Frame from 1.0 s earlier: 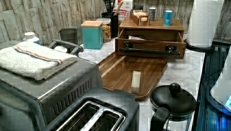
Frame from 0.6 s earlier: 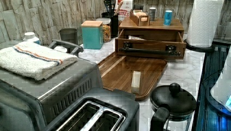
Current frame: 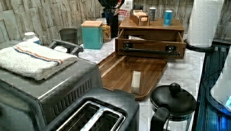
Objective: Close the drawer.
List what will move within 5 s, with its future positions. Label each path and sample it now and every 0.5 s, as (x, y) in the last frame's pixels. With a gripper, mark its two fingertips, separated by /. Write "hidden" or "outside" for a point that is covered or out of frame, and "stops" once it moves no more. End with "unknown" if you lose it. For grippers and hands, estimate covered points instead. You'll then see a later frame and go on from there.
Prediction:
wooden drawer with black bar handle: (150, 43) (150, 43) (150, 43) (150, 43) (150, 43) (150, 43) (150, 42) (151, 40) (151, 37) (151, 35) (151, 34)
robot gripper: (109, 25)/(110, 24) (120, 38)/(120, 36) (130, 52)/(130, 50) (139, 58)/(140, 56) (144, 63)/(144, 61) (148, 65)/(148, 63) (151, 62)/(152, 60) (150, 59)/(150, 56) (145, 51)/(145, 49) (143, 46)/(144, 44) (143, 44)/(143, 42)

